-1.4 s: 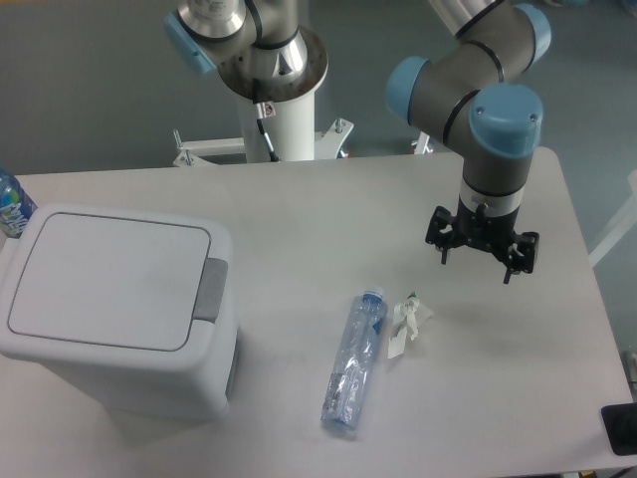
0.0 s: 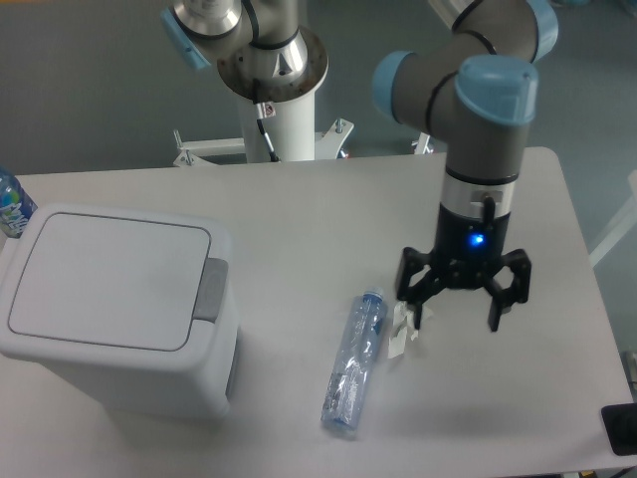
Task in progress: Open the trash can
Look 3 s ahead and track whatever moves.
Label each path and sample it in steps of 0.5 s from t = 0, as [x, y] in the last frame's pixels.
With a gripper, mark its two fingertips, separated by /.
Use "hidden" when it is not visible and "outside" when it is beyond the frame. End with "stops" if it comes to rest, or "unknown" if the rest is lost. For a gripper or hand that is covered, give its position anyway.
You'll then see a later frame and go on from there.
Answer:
white trash can lid: [110, 281] [110, 281] [110, 281] [110, 281] [110, 281] [62, 256] [27, 238]
gripper: [498, 317]/[429, 319] [419, 337]/[343, 329] [306, 310]/[232, 297] [298, 304]/[225, 291] [306, 304]/[233, 293] [306, 306]/[233, 295] [407, 311]/[334, 309]

